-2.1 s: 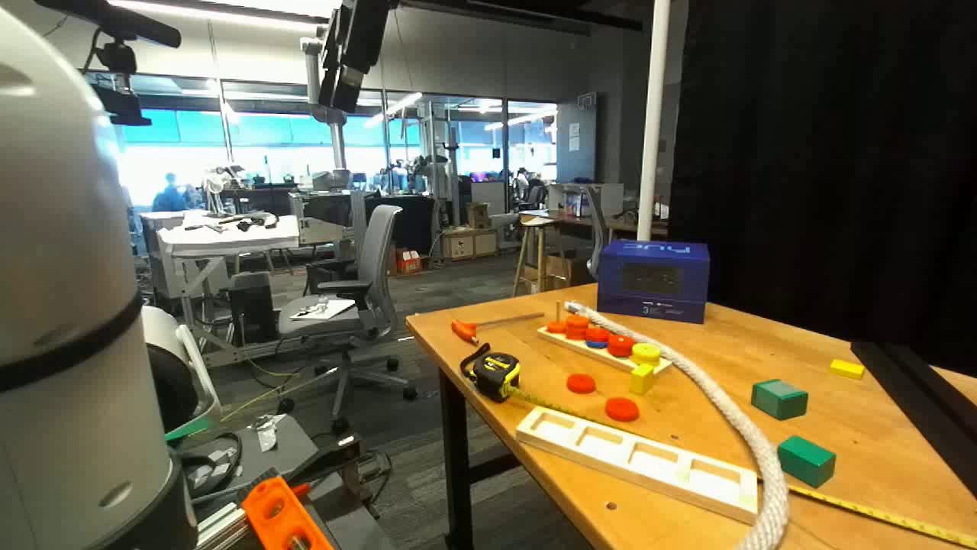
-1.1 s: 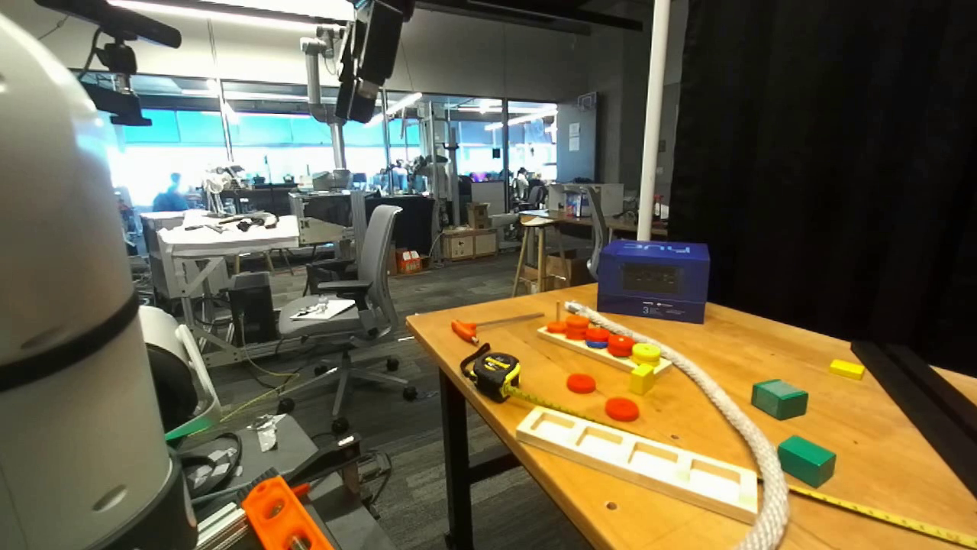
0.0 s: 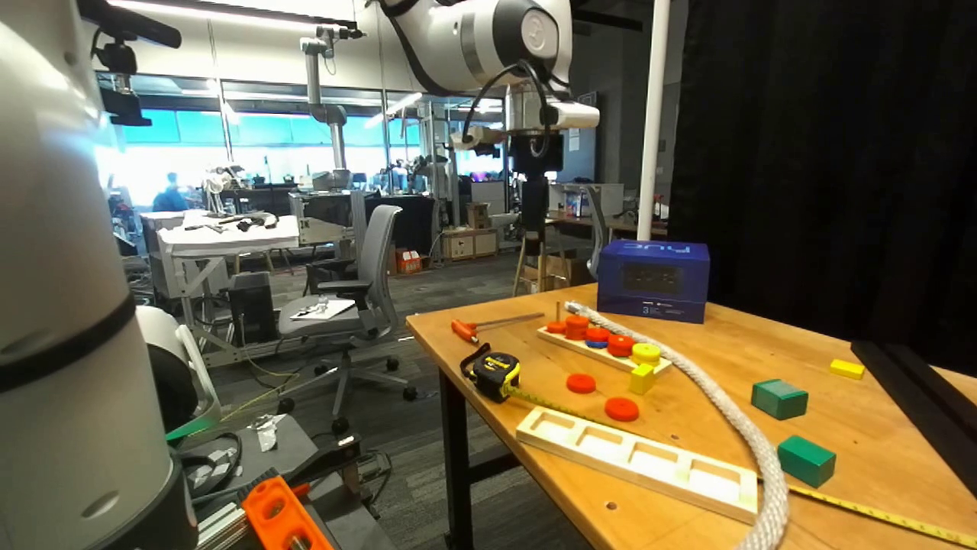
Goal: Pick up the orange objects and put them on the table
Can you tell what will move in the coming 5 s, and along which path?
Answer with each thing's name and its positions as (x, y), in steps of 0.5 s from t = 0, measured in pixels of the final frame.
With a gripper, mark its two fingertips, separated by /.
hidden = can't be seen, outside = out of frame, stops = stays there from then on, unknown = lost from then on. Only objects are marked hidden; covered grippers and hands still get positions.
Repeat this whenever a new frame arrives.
gripper: (534, 253)/(538, 241) (571, 267)/(591, 256) (566, 277)/(595, 267) (551, 282)/(585, 272) (545, 298)/(580, 287) (543, 317)/(578, 306) (546, 323)/(580, 312) (547, 321)/(581, 310) (552, 323)/(585, 312) (555, 326)/(588, 315) (561, 331)/(585, 323)

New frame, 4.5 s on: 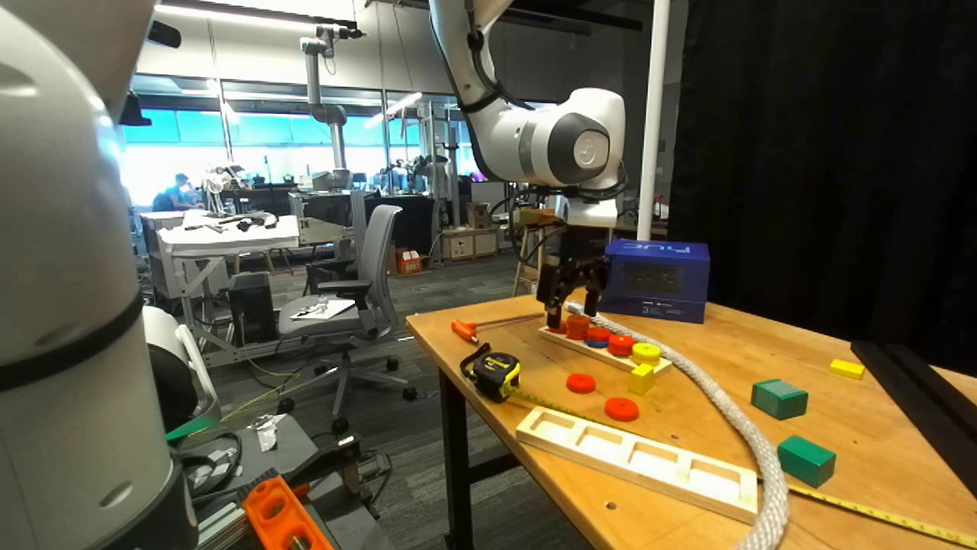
stack of orange rings: (577, 324) (578, 323) (579, 323) (582, 317) (585, 293) (573, 288) (551, 301) (537, 322) (533, 349) (531, 360) (531, 361)
gripper: (555, 326)/(589, 315) (562, 331)/(584, 323) (566, 331)/(581, 325) (573, 324)/(587, 317) (580, 301)/(592, 293) (567, 294)/(580, 286) (539, 304)/(553, 296) (527, 330)/(541, 322) (524, 355)/(538, 347) (522, 368)/(535, 359) (520, 367)/(540, 352)

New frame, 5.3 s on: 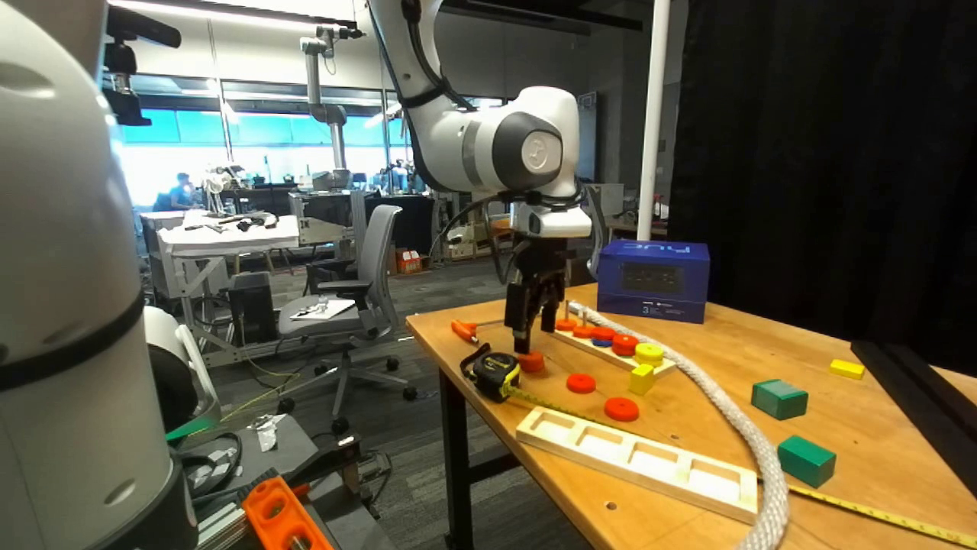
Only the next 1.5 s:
gripper: (523, 352)/(546, 332) (534, 261)/(541, 249) (510, 144)/(494, 155) (446, 9)/(411, 50)

